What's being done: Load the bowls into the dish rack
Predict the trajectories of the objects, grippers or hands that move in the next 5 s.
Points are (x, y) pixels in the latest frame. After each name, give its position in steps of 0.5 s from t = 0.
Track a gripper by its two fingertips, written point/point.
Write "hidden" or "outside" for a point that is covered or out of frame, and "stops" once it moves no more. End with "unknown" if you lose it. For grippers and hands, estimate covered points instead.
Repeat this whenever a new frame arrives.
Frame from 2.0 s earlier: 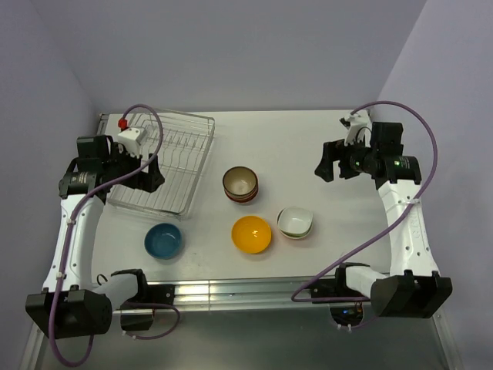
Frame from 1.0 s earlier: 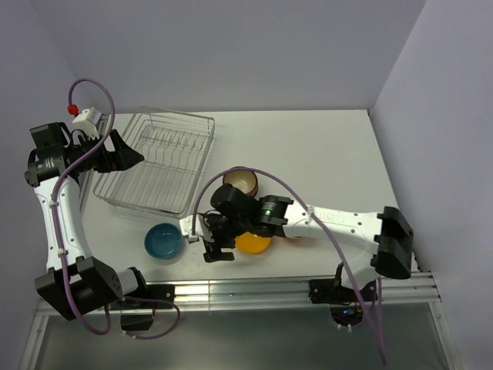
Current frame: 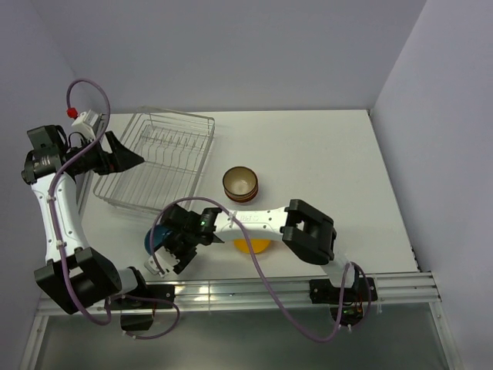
blue bowl: (163, 241) (165, 241) (167, 242) (164, 229) (211, 148) (252, 126) (261, 131) (261, 132) hidden hidden (253, 131)
robot's left gripper: (125, 161)/(143, 159) (123, 165)/(139, 161) (121, 162)/(138, 160) (118, 152)/(135, 150) (127, 127)/(147, 129) (208, 132)/(230, 142) (245, 131)/(268, 145) (251, 129)/(268, 140) (251, 130)/(266, 140) (251, 135)/(262, 142) (246, 133)/(259, 139)
robot's right gripper: (177, 262)/(166, 252) (174, 259)/(168, 253) (178, 261)/(177, 260) (172, 248)/(172, 246) (202, 143)/(202, 142) (255, 110)/(255, 111) (264, 114)/(264, 115) (264, 115)/(264, 116) (261, 117)/(261, 118) (259, 120)/(259, 121) (258, 116)/(256, 133)

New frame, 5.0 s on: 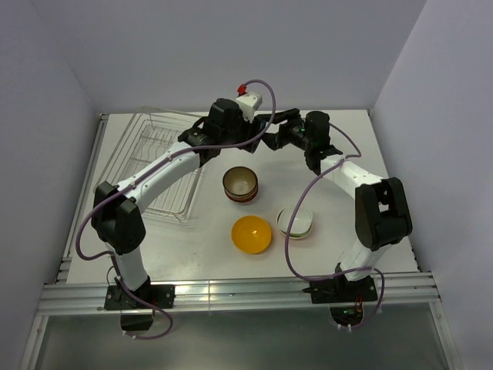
blue bowl: (254, 131) (231, 123) (193, 116) (189, 122) (194, 128) (197, 131) stops
robot's left gripper: (247, 133)/(259, 139) (224, 124)/(237, 128) (176, 113)/(190, 116) (184, 124)/(197, 128) (190, 126)/(201, 133) (193, 128)/(203, 136) (194, 129)/(204, 137) (192, 130)/(204, 139) (188, 132)/(206, 144) (180, 106)/(203, 119) (174, 137)/(196, 146)
robot's right gripper: (258, 116)/(256, 132) (268, 118)/(270, 140) (291, 116)/(303, 130) (298, 123)/(313, 131) (297, 127)/(312, 135) (296, 128)/(311, 135) (296, 128)/(310, 135) (295, 129)/(309, 137) (296, 133)/(312, 139) (280, 165)/(298, 156) (256, 215)/(266, 202)

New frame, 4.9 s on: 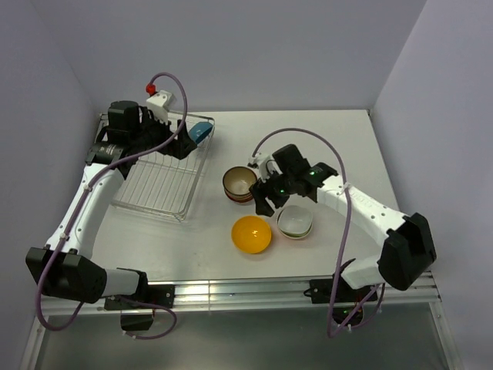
orange bowl: (251, 234) (251, 234) (251, 240) (242, 190) (237, 158) (233, 153) (229, 147) (217, 143) (190, 124) hidden (177, 123)
robot's left gripper: (174, 135)/(196, 144) (175, 139)/(197, 148) (174, 141)/(196, 149) (179, 148)/(198, 157) (193, 156)/(206, 160) (207, 149)/(216, 151) (211, 141)/(216, 142) (201, 137)/(201, 137) (170, 121)/(170, 121) (166, 115)/(167, 115) (168, 113)/(168, 113)
robot's right gripper: (257, 212)/(268, 198) (256, 226)/(261, 217) (258, 226)/(258, 226) (249, 185)/(249, 185) (252, 140)/(252, 140) (249, 138)/(249, 138) (245, 138)/(245, 138) (231, 141)/(250, 132) (253, 131)/(275, 124) (261, 136)/(282, 130) (262, 139)/(283, 133)

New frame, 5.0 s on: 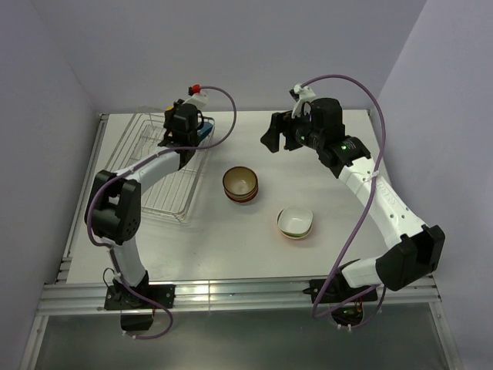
orange bowl: (177, 123) (179, 127) (172, 125) (169, 125) (173, 123) (179, 127) hidden hidden (186, 131) stops
robot's left gripper: (168, 113)/(168, 113) (170, 117)/(171, 117) (162, 115)/(162, 115) (161, 116)/(161, 116) (164, 113)/(164, 113) (168, 117)/(168, 117) (165, 118)/(176, 124) (165, 118)/(183, 128) (165, 107)/(193, 120) (188, 144)/(211, 160) (187, 154)/(209, 169)
robot's right gripper: (262, 139)/(283, 133) (262, 141)/(282, 135) (262, 141)/(282, 136) (261, 142)/(281, 136) (261, 142)/(281, 137) (260, 142)/(280, 137) (260, 143)/(279, 138) (259, 144)/(279, 139) (274, 162)/(292, 150) (304, 219)/(316, 206) (308, 223)/(320, 215)

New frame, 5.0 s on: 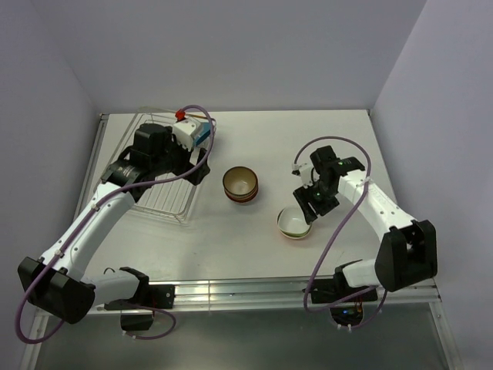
green and white square bowl: (295, 221) (297, 228) (295, 213) (284, 185) (274, 169) (267, 165) (265, 164) (263, 164) (252, 158) (196, 126) (159, 111)
robot's left gripper: (187, 154)/(209, 169) (185, 155)/(208, 170) (184, 157)/(207, 171) (203, 159)/(223, 169) (232, 161)/(251, 166) (242, 166)/(257, 169) (244, 167)/(256, 168) (248, 165)/(255, 165) (246, 164)/(252, 164) (185, 122)/(194, 121) (146, 110)/(159, 113)
robot's right gripper: (308, 223)/(320, 215) (310, 219)/(311, 219) (307, 201)/(307, 201) (296, 173)/(296, 173) (290, 160)/(290, 160) (281, 156)/(281, 156) (276, 154)/(276, 154) (275, 155)/(275, 155) (269, 157)/(278, 155) (268, 156)/(283, 150) (268, 161)/(283, 156)

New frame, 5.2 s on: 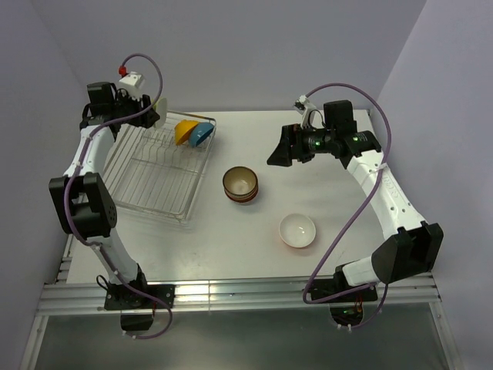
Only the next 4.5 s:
green and white square bowl: (157, 113) (162, 116) (165, 119) (168, 122) (170, 125) stops
round white bowl: (297, 230) (297, 230) (297, 230) (297, 230) (297, 230) (297, 230) (297, 230) (297, 230) (296, 229) (290, 214)
robot's left gripper: (147, 112)/(159, 116) (153, 114)/(165, 120) (157, 116)/(168, 123) (157, 118)/(167, 126) (162, 121)/(171, 130) (160, 118)/(172, 131) (145, 103)/(165, 120) (148, 120)/(169, 135) (159, 140)/(177, 153) (164, 145)/(182, 158)
robot's right gripper: (268, 161)/(284, 156) (267, 162)/(283, 157) (267, 162)/(283, 158) (266, 163)/(282, 159) (266, 163)/(282, 160) (266, 165)/(282, 162) (280, 182)/(298, 174) (291, 207)/(308, 196) (298, 228)/(310, 220) (301, 214)/(301, 214)

